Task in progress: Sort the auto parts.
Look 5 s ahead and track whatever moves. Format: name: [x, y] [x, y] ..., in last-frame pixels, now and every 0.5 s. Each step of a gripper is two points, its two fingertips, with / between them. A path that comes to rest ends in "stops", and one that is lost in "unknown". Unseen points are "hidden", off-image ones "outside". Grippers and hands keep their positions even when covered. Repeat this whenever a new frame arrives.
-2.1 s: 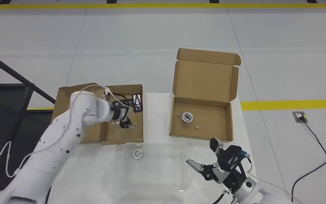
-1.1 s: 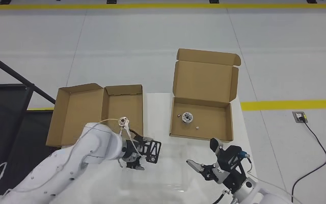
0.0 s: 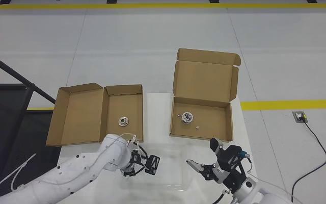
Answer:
robot's left gripper: [142, 156]/[133, 180] [139, 153]/[134, 170] [140, 151]/[137, 165] [141, 151]/[137, 165] [141, 152]/[137, 165] [142, 150]/[139, 162] [145, 149]/[140, 159] [149, 141]/[135, 167] [146, 144]/[133, 169] [140, 149]/[135, 161] [144, 152]/[140, 163]

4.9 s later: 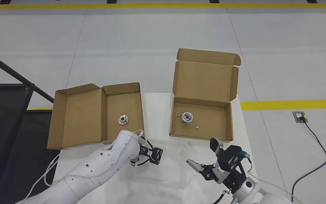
robot's left gripper: [143, 151]/[138, 162] [151, 157]/[145, 169] [145, 150]/[140, 164] [149, 145]/[140, 166] [151, 148]/[143, 166] [150, 150]/[144, 162] [150, 150]/[144, 161] [152, 149]/[147, 160] [143, 140]/[139, 152] [109, 125]/[109, 138] [108, 124]/[109, 137]

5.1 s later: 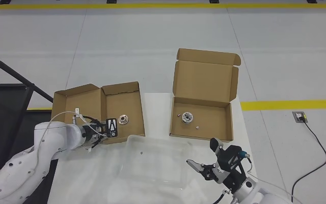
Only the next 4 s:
robot's left gripper: [108, 124]/[109, 137] [111, 115]/[112, 127] [128, 117]/[127, 128] [134, 116]/[133, 127] [135, 117]/[134, 128] [135, 118]/[134, 128] [134, 114]/[133, 131] [133, 105]/[133, 131] [125, 89]/[129, 117]

